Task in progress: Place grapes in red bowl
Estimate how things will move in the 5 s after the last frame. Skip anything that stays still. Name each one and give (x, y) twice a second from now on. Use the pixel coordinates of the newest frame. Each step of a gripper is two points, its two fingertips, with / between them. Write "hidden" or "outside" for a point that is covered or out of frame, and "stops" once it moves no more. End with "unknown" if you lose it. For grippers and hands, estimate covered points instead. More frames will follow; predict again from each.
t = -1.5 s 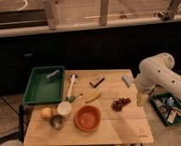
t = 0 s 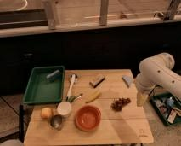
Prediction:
robot's right gripper: (140, 106)/(134, 85) (136, 109)/(128, 90) (133, 112)/(125, 93) (132, 113)/(123, 95) (130, 113)/(121, 96) (130, 112)/(120, 96) (130, 112)/(119, 96) (129, 112)/(118, 96) (129, 112)/(118, 97) (128, 112)/(118, 98) (127, 111)/(118, 99)

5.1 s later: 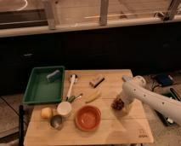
bunch of dark red grapes: (120, 104) (121, 104) (121, 104) (122, 101) (121, 98) (119, 97) (116, 96) (112, 95) (108, 96) (104, 96) (98, 97)
robot's right gripper: (127, 111)/(118, 99) (125, 109)/(120, 101) (125, 103)/(124, 102) (124, 100)/(123, 99) (124, 97)/(123, 96) (121, 96)/(120, 94) (117, 94)/(116, 93) (113, 93)/(112, 92) (110, 93)/(109, 93) (105, 94)/(103, 93) (98, 94)/(97, 93)

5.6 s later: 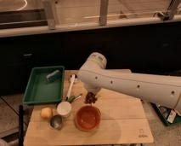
bunch of dark red grapes: (91, 97) (87, 97) (83, 98) (80, 98) (76, 99) (75, 100) (76, 102) (80, 109) (85, 113) (86, 113) (87, 113)
robot's right gripper: (93, 94)/(91, 93) (88, 94)/(87, 94) (84, 94)/(82, 94) (81, 94)/(80, 94) (76, 94)/(75, 94) (74, 95)/(73, 95) (78, 100)/(77, 99) (83, 109)/(81, 108) (86, 111)/(85, 111) (88, 111)/(86, 111) (88, 112)/(87, 111)

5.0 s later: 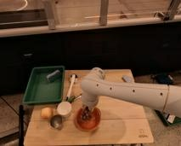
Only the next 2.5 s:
bunch of dark red grapes: (87, 113) (87, 113) (87, 113) (87, 113) (86, 116) (86, 117)
robot's right gripper: (88, 112)/(87, 111) (88, 112)/(87, 112) (90, 113)/(84, 111) (97, 115)/(79, 108) stops

